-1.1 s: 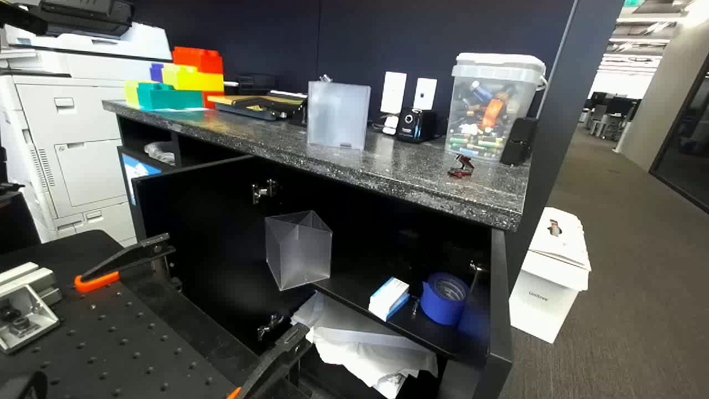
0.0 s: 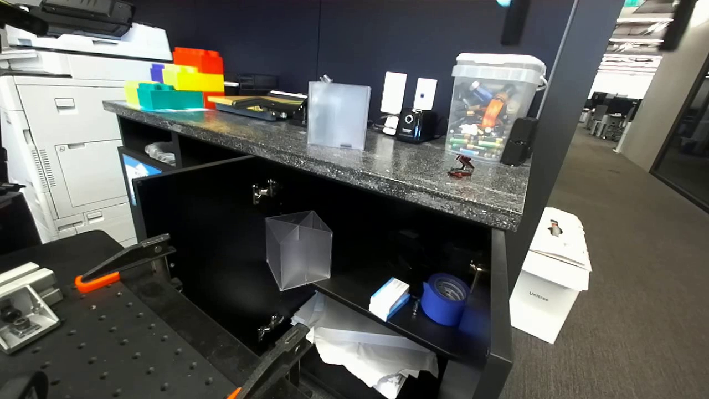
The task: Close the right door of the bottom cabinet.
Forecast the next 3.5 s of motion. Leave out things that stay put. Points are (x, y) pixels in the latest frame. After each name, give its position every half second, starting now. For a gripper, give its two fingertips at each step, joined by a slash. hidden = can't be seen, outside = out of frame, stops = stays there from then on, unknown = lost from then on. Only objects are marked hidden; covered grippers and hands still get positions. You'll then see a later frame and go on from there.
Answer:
black cabinet door with handle: (484, 339) (484, 339) (484, 339) (453, 338) (423, 337) (401, 331) (397, 317) (404, 307)
black two-finger gripper: (510, 43)/(667, 49) (568, 247)/(708, 270) (575, 381)/(708, 398) (509, 363)/(618, 389) (443, 345)/(527, 380) (397, 316)/(462, 354) (392, 268)/(448, 297) (365, 244)/(407, 266)

